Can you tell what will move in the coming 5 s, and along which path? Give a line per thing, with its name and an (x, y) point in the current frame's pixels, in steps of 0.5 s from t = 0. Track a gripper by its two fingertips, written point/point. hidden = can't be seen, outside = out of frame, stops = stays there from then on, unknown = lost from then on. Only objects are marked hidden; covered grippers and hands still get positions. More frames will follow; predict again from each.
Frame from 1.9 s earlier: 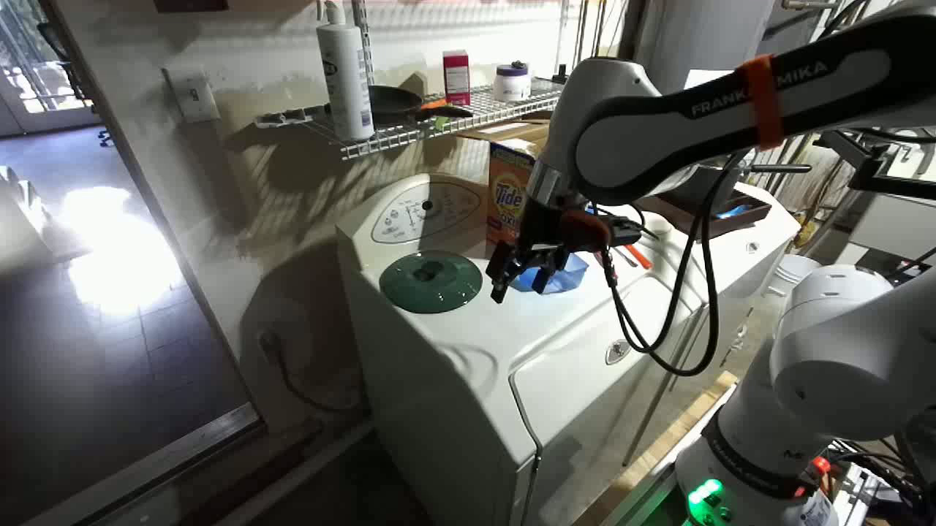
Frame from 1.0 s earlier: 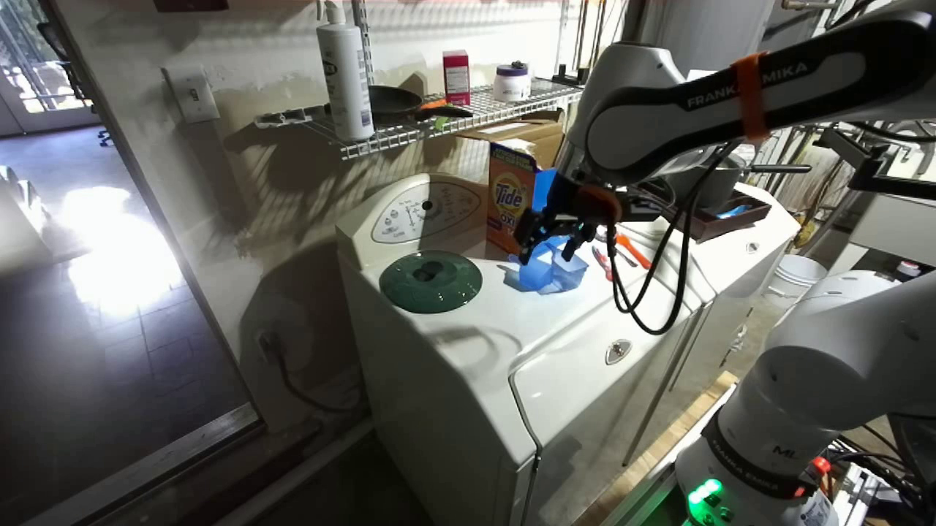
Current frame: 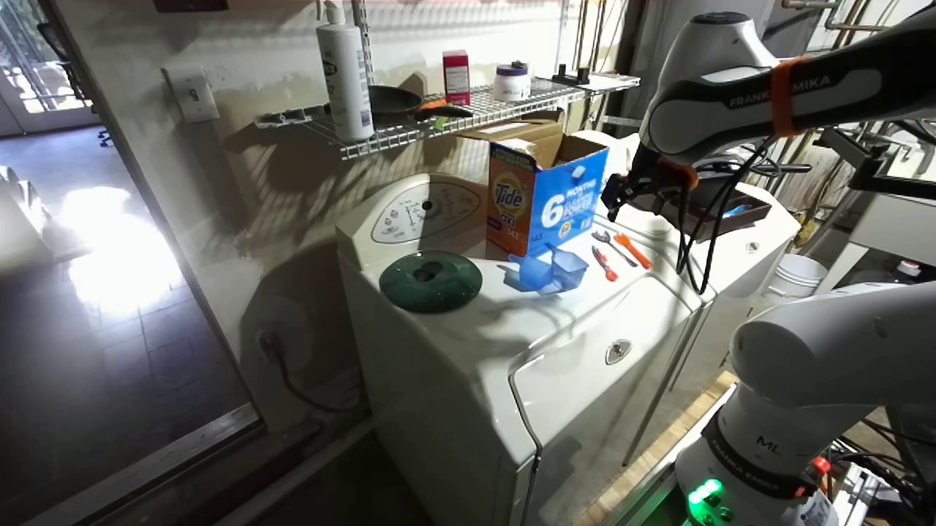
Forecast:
gripper: (652, 212)/(612, 218) (652, 212)/(612, 218) (663, 213)/(626, 215) (661, 224)/(626, 226) (653, 220)/(621, 221) (653, 220)/(621, 221) (655, 222)/(622, 225) (652, 232)/(617, 242) (652, 246)/(616, 250) (639, 246)/(604, 247) (626, 245)/(593, 246)

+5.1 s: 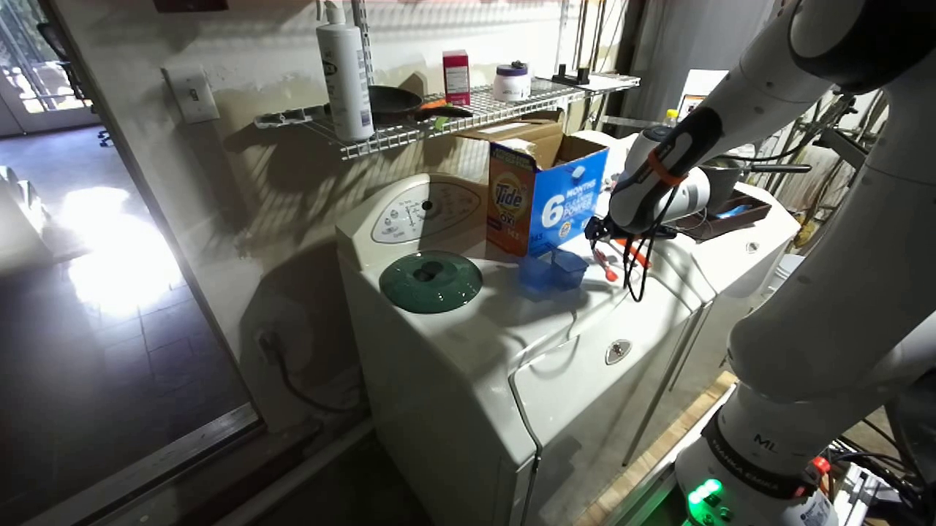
small spoon with red-orange handle: (604, 263) (604, 263) (603, 262) (605, 260) (620, 226) (634, 184) (623, 149) (617, 129) (613, 129) (589, 136) (565, 143)
gripper: (624, 246)/(591, 246) (616, 247)/(584, 248) (605, 250)/(589, 251) (606, 247)/(600, 247) (622, 216)/(615, 216) (641, 169)/(633, 169) (638, 128)/(630, 128) (638, 105)/(630, 104) (638, 104)/(631, 104) (620, 105)/(612, 104) (590, 114)/(583, 113)

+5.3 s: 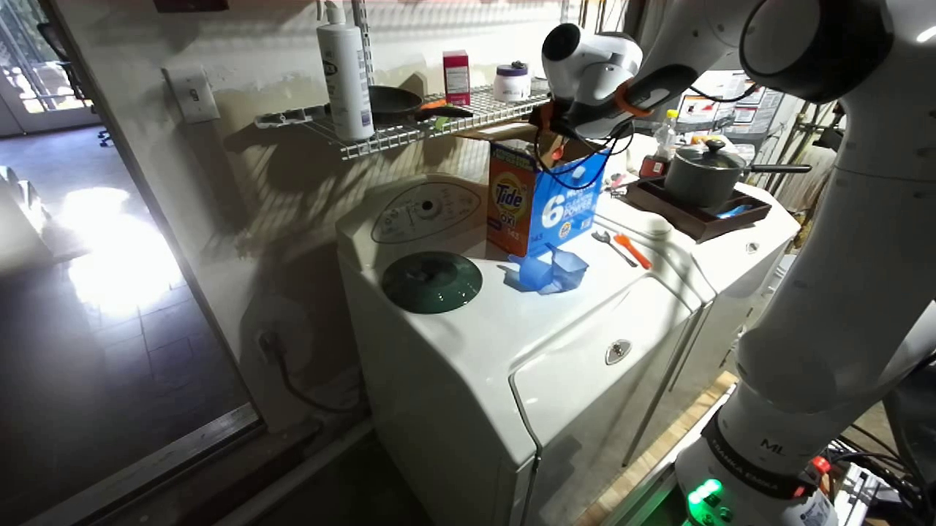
gripper: (580, 120)/(574, 118) (569, 125)/(563, 122) (570, 130)/(564, 129) (566, 140)/(560, 139) (568, 153)/(562, 152) (569, 159)/(563, 159) (569, 160)/(563, 160) (567, 162)/(560, 162) (564, 168)/(557, 168) (563, 178)/(557, 178) (562, 188)/(555, 188)

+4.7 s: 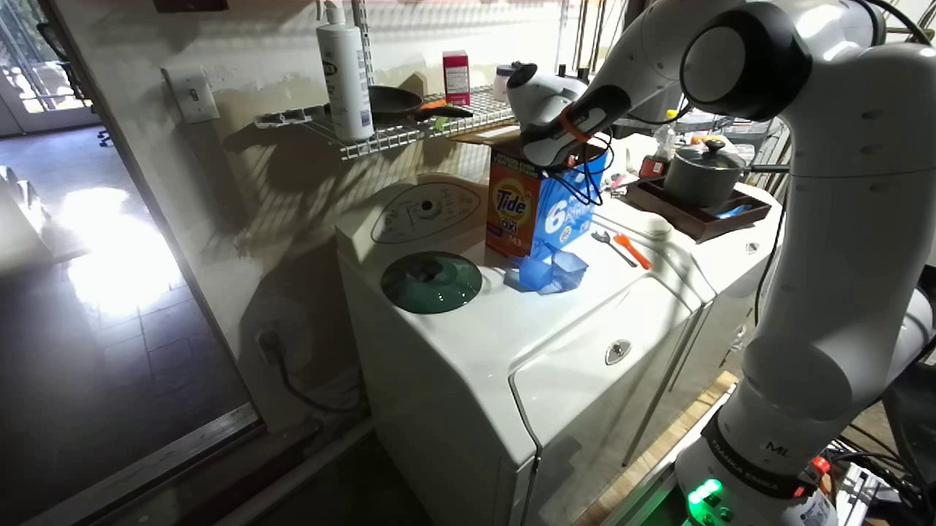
gripper: (563, 181)/(556, 182) (562, 191)/(555, 191) (561, 200)/(554, 201) (562, 208)/(556, 209) (562, 213)/(555, 214) (560, 216)/(553, 217) (559, 218)/(552, 218) (559, 218)/(552, 218) (559, 218)/(552, 218) (563, 214)/(556, 213) (567, 201)/(561, 201)

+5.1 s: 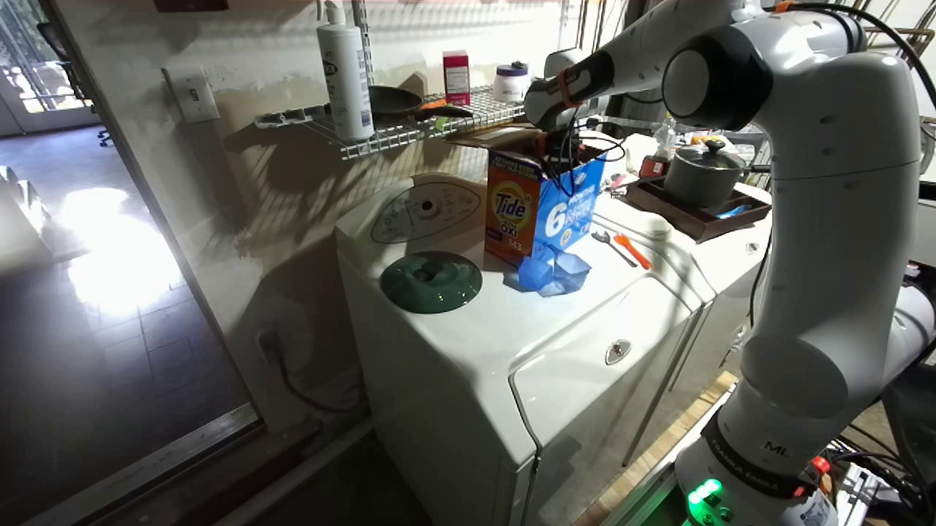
small spoon with red-orange handle: hidden hidden hidden (558, 141) (562, 130) (570, 126) (578, 121) (595, 142) (613, 165) (610, 183) (607, 202)
gripper: (568, 197)/(562, 197) (570, 180)/(564, 179) (571, 161)/(565, 160) (569, 145)/(563, 143) (578, 120)/(571, 119) (582, 110)/(575, 109) (594, 118)/(586, 118) (609, 137)/(602, 136) (626, 159)/(618, 158) (626, 179)/(618, 177) (619, 194)/(611, 193)

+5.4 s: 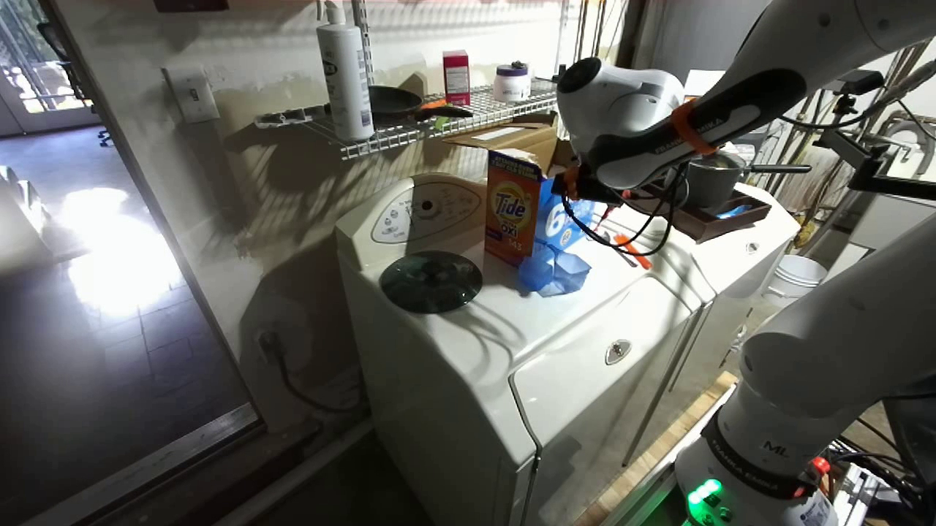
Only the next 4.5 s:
small spoon with red-orange handle: (604, 216) (601, 229) (594, 238) (588, 241) (584, 243) hidden hidden hidden hidden hidden
gripper: (617, 202)/(610, 201) (618, 210)/(610, 208) (610, 215)/(602, 213) (604, 212)/(597, 211) (600, 204)/(592, 203) (596, 199)/(588, 198) (592, 193)/(584, 192) (589, 188)/(582, 188) stops

